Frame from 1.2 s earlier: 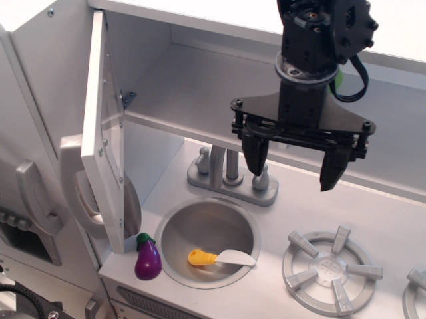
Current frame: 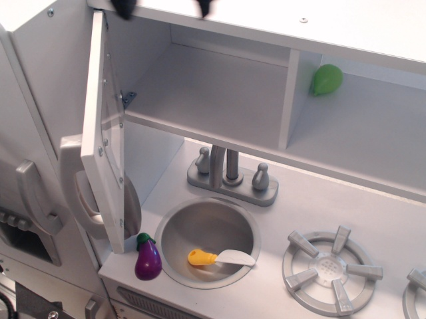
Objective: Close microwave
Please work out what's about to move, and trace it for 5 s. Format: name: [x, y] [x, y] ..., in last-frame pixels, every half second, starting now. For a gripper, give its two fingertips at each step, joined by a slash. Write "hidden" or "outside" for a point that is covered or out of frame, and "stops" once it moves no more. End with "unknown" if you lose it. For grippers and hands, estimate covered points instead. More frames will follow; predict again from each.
white microwave door: [101, 136] [101, 136] [101, 136] [124, 130] [154, 120] [170, 114] [172, 113] [175, 111] [188, 98] [195, 86] [196, 84]
black robot gripper: [126, 19]/[204, 17] [67, 62]/[132, 60] [69, 103]/[131, 101] [108, 126]/[172, 125] [160, 122]/[231, 117] [184, 100]/[259, 92] [121, 120]/[188, 131] [121, 122]/[179, 131] [158, 113]/[213, 120] [191, 96]/[243, 101] [157, 111]/[209, 120]

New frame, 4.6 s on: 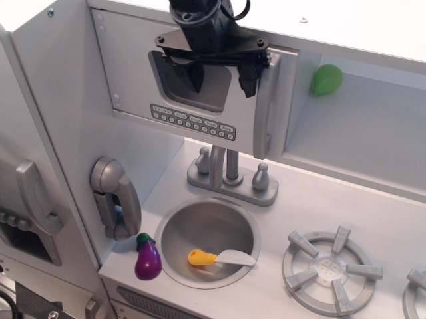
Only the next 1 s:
black robot gripper: [198, 92]/[249, 97] [147, 116]/[199, 125] [96, 139]/[149, 154]

